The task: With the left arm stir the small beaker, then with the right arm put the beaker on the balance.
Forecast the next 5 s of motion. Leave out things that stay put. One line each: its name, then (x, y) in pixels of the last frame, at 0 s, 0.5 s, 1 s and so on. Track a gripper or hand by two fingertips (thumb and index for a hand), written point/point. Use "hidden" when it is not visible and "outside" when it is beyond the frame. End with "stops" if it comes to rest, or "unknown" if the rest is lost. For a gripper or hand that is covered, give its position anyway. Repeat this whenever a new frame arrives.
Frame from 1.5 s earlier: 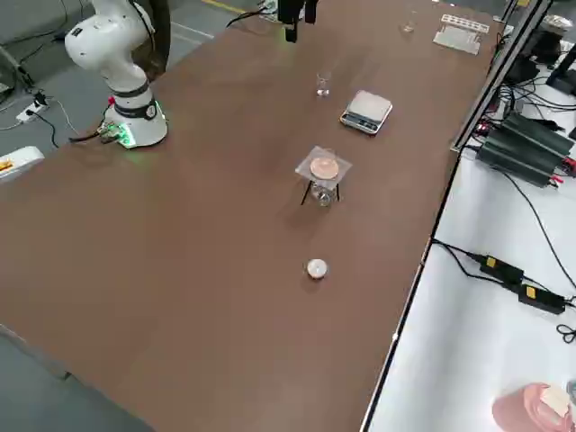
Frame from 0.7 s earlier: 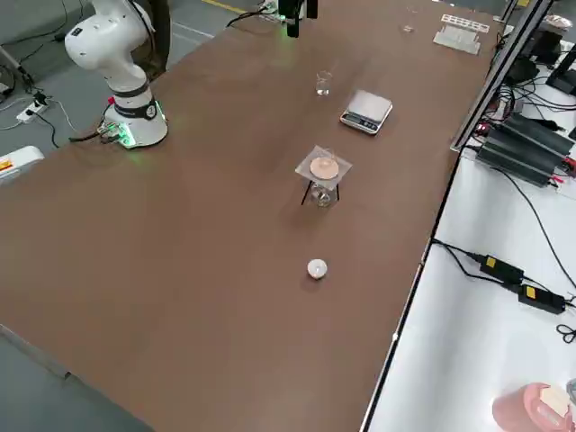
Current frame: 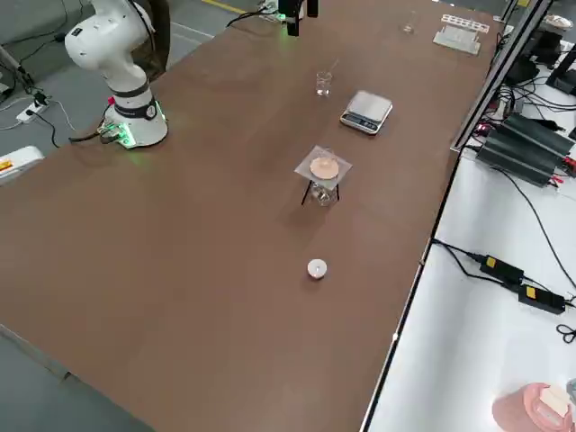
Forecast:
right gripper: outside outside (367, 28)/(375, 31) (355, 37)/(363, 40) (343, 47)/(352, 49) (336, 54)/(344, 55) (331, 61)/(338, 62) (330, 63)/(337, 63) stops

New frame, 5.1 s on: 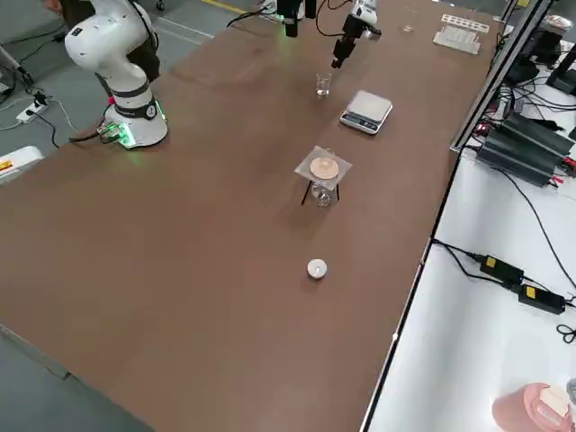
human hand: (60, 10)/(57, 13) (61, 14)/(57, 19) (61, 19)/(58, 24) stops

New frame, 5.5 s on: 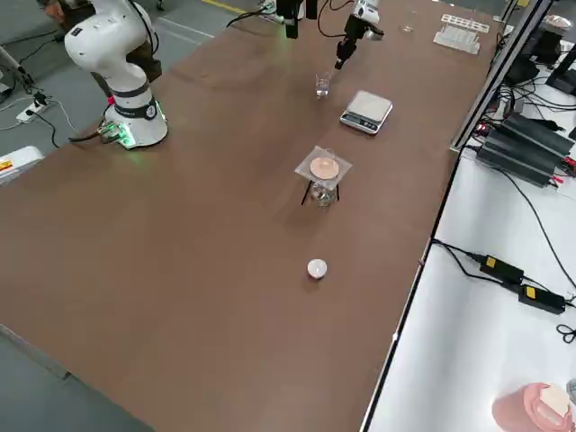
right gripper: (337, 68)/(339, 69) (337, 65)/(340, 66) (337, 62)/(340, 63) (335, 60)/(337, 61) (334, 58)/(336, 59) (333, 56)/(335, 57) (331, 55)/(334, 56) (330, 55)/(333, 56) (329, 57)/(332, 58) stops

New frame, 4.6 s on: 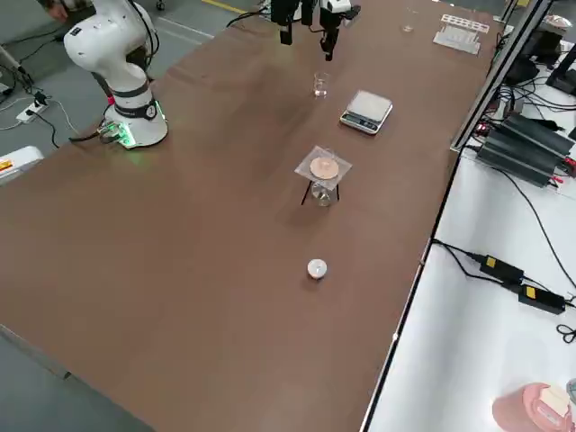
human hand: (67, 15)/(63, 21) outside outside outside outside outside outside (47, 19)/(44, 25) stops

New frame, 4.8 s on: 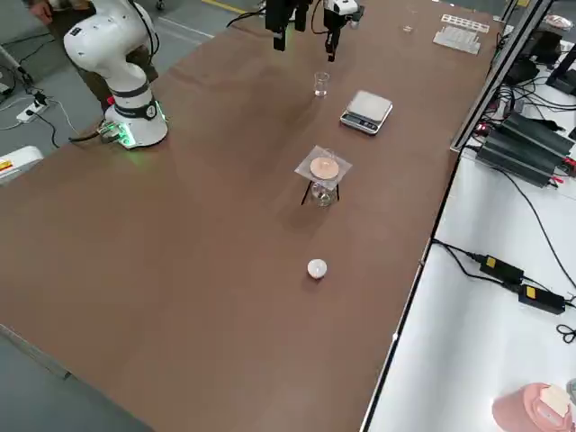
glass stirring rod: (327, 75) (328, 70) (330, 65) (334, 56) (341, 36) (350, 13) hidden hidden hidden hidden hidden
left gripper: (279, 50)/(300, 31) (279, 50)/(299, 31) (279, 50)/(299, 31) (279, 49)/(299, 30) (280, 48)/(300, 29) (280, 48)/(300, 29) (295, 49)/(312, 32) (315, 51)/(327, 36) (334, 52)/(342, 41) (347, 60)/(354, 50) (360, 68)/(366, 59)
right gripper: (329, 61)/(333, 62) (331, 56)/(335, 57) (333, 51)/(336, 52) (336, 41)/(340, 42) (339, 31)/(343, 31) outside outside outside outside outside outside

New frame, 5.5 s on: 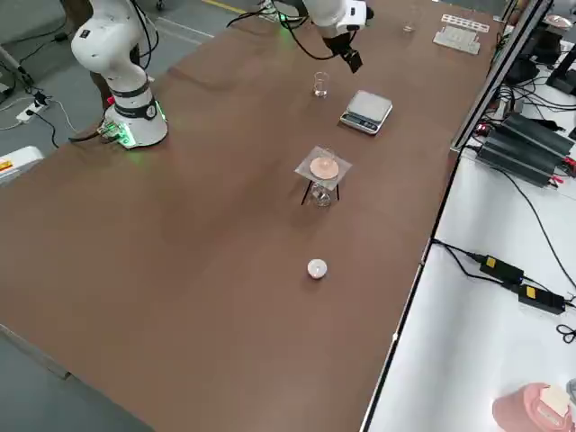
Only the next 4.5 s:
left gripper: (354, 73)/(360, 65) (347, 69)/(353, 62) (341, 68)/(345, 62) (334, 77)/(338, 70) (328, 85)/(331, 78) (324, 91)/(328, 83) (322, 94)/(326, 87) (320, 98)/(324, 90) stops

